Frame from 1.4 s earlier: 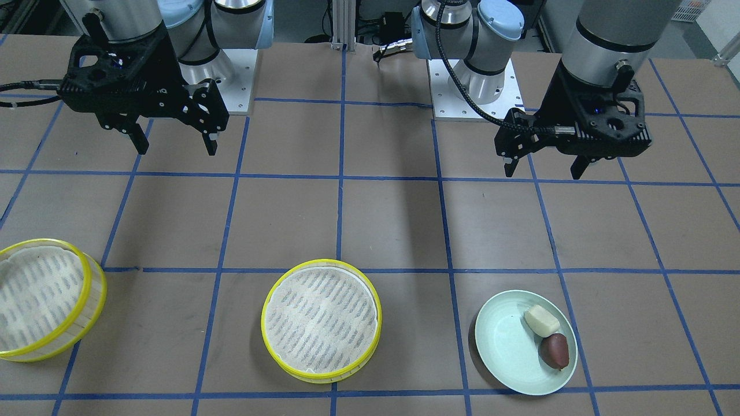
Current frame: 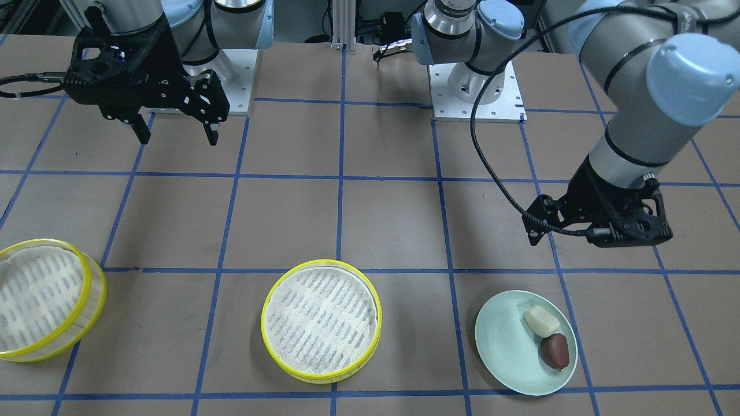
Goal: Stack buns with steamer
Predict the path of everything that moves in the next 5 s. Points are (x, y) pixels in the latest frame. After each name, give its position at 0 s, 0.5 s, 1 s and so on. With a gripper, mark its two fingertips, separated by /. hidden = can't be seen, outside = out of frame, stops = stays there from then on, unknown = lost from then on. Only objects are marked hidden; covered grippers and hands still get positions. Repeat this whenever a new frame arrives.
pale white bun: (541, 320) (541, 320) (541, 320) (542, 321) (540, 324) (498, 331) (449, 331) (393, 321) (345, 315) (329, 317) (321, 318)
robot's left gripper: (584, 242)/(532, 245) (580, 283)/(534, 288) (566, 299)/(526, 305) (551, 308)/(524, 313) (550, 320)/(544, 321) (511, 324)/(507, 326) (406, 316)/(403, 317) (347, 301)/(343, 302) (360, 293)/(327, 307) (405, 302)/(363, 314) (497, 312)/(452, 319)
robot's right gripper: (213, 144)/(152, 143) (214, 145)/(152, 144) (214, 145)/(152, 144) (214, 145)/(152, 144) (209, 146)/(146, 146) (151, 155)/(86, 156) (47, 182)/outside outside outside outside outside

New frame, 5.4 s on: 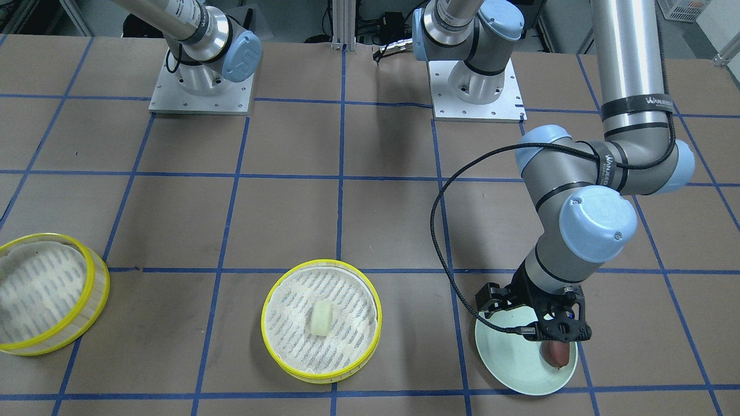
brown bun: (556, 350) (556, 350) (556, 350) (554, 350) (548, 348) (533, 344) (513, 338) (474, 322) (420, 309) (384, 306) (350, 303)
yellow-rimmed steamer tray: (44, 294) (62, 284) (129, 288) (226, 301) (289, 309) (302, 308) (313, 307) (315, 308) stops
robot's left gripper: (535, 313)/(488, 314) (576, 328)/(528, 320) (580, 345)/(535, 333) (569, 348)/(532, 338) (562, 348)/(550, 345) (560, 347)/(554, 346) (510, 331)/(506, 332) (461, 312)/(456, 312) (417, 302)/(413, 303) (381, 294)/(377, 295) (344, 289)/(336, 292)
robot's right gripper: outside outside (54, 294)/(49, 295) (184, 291)/(179, 291) (248, 295)/(243, 294) (255, 293)/(251, 292) (257, 291)/(253, 290) (262, 292)/(258, 291) (264, 297)/(259, 296) (271, 301)/(238, 295) (219, 250)/(161, 247)

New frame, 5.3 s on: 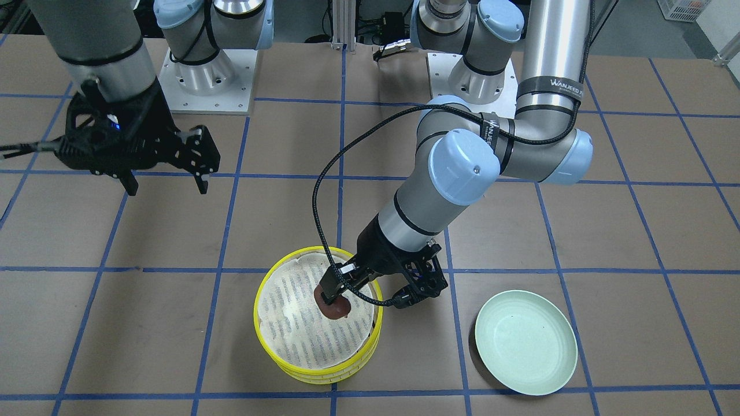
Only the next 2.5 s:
brown bun: (332, 302) (342, 290) (351, 280) (349, 283) (346, 286) (345, 288)
robot's left gripper: (351, 289)/(327, 299) (374, 294)/(333, 309) (435, 278)/(388, 287) (520, 235)/(466, 237) (557, 188)/(501, 190) (559, 185)/(503, 186)
robot's right gripper: (205, 193)/(141, 195) (211, 144)/(146, 150) (213, 132)/(150, 138) stops

